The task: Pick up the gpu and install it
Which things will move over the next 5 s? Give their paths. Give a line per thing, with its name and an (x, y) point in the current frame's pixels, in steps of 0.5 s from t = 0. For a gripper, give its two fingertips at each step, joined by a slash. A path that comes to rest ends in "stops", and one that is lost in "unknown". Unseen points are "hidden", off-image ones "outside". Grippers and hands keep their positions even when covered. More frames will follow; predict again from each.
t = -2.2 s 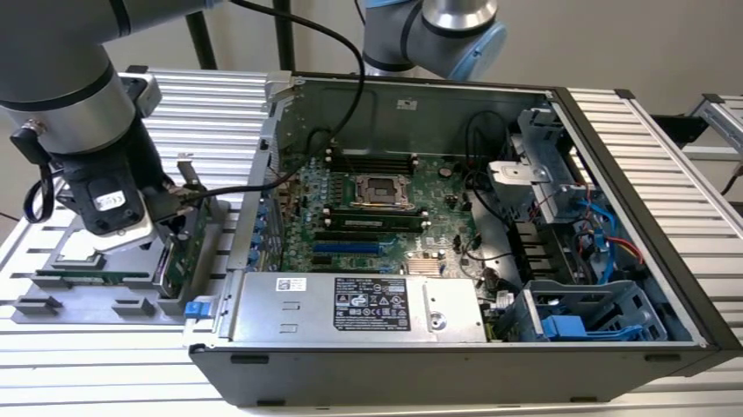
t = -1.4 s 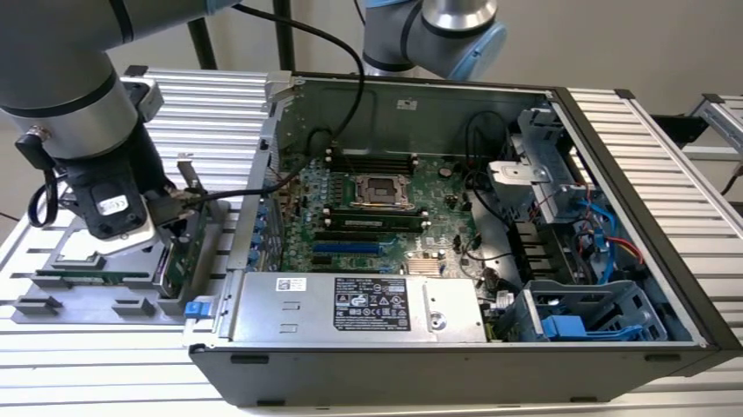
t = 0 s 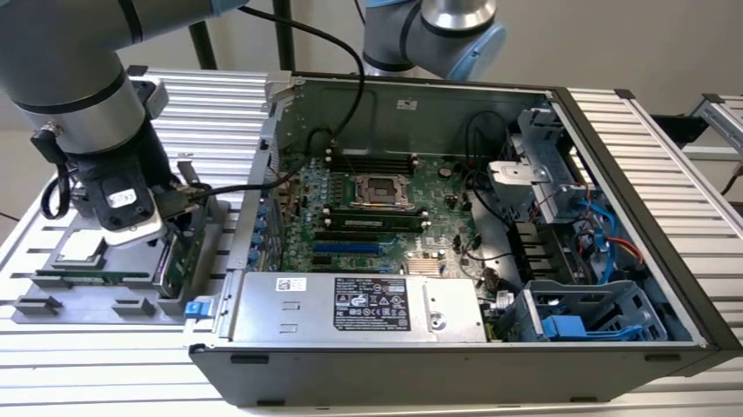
black two-finger gripper: (154, 243)/(192, 237) (156, 242)/(193, 236) (158, 240)/(195, 235) (160, 239)/(197, 234) (163, 239)/(199, 234) (163, 239)/(199, 234) (166, 238)/(198, 234) (169, 236)/(195, 234) (173, 235)/(192, 234) stops

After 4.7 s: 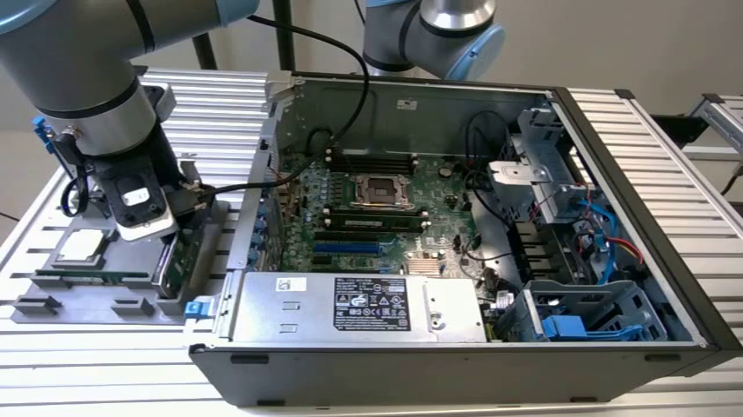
green graphics card: (183, 243) (183, 243) (183, 243) (183, 243) (182, 241) (180, 239) (178, 237) (176, 234) (174, 231) (172, 228) (170, 225)
black two-finger gripper: (179, 233)/(187, 234) (179, 233)/(187, 234) (179, 232)/(187, 234) (179, 232)/(187, 233) (177, 230)/(186, 232) (176, 228)/(184, 229) (173, 225)/(182, 226) (171, 222)/(180, 223) (170, 219)/(178, 220) (168, 216)/(176, 217) (166, 213)/(175, 214)

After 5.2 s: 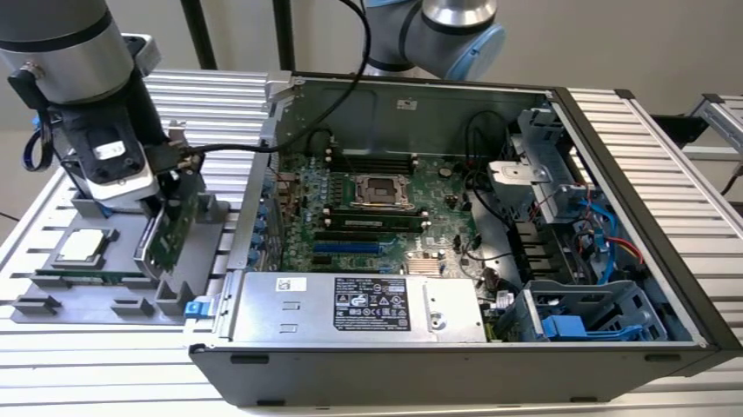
green graphics card: (169, 224) (167, 220) (165, 215) (163, 212) (161, 208) (158, 204) (156, 200) (155, 195) (153, 191) (151, 186) (148, 182)
black two-finger gripper: (165, 212)/(174, 213) (163, 208)/(172, 209) (160, 204)/(169, 205) (158, 200)/(167, 201) (156, 197)/(165, 198) (154, 192)/(163, 193) (152, 188)/(161, 189) (149, 183)/(159, 185) (147, 179)/(156, 180) (145, 175)/(155, 176) (144, 171)/(153, 172)

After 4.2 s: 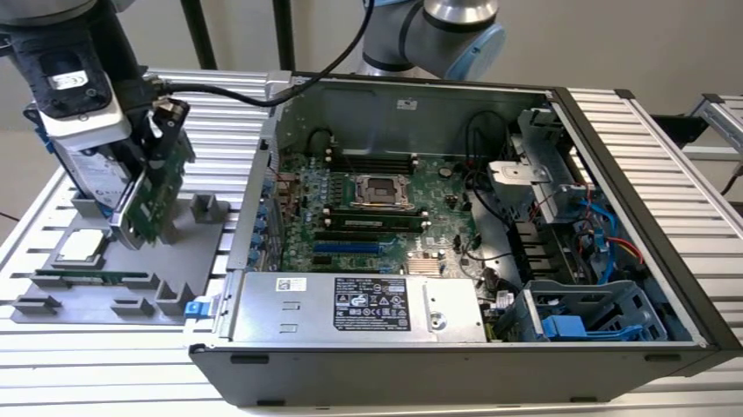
green graphics card: (152, 189) (150, 185) (147, 180) (145, 175) (144, 171) (142, 166) (140, 162) (138, 158) (137, 153) (135, 149) (132, 144)
black two-finger gripper: (146, 177)/(156, 178) (145, 173)/(154, 174) (143, 169)/(152, 170) (141, 164)/(150, 166) (138, 160)/(148, 162) (136, 156)/(146, 158) (134, 152)/(143, 154) (132, 147)/(141, 150) (129, 142)/(139, 145) (126, 137)/(136, 139) (123, 132)/(134, 134)

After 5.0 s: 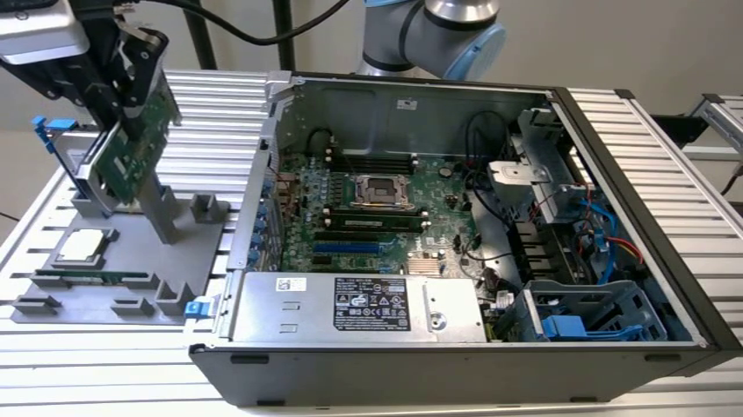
green graphics card: (132, 144) (129, 139) (127, 135) (124, 131) (122, 127) (120, 123) (121, 121) (129, 121) (136, 121) (144, 121) (150, 122)
black two-finger gripper: (123, 132)/(134, 134) (121, 127)/(131, 129) (119, 122)/(129, 125) (117, 119)/(127, 121) (115, 115)/(125, 117) (113, 111)/(123, 113) (115, 109)/(125, 111) (122, 109)/(133, 112) (130, 110)/(140, 112) (138, 110)/(148, 112) (144, 110)/(154, 112)

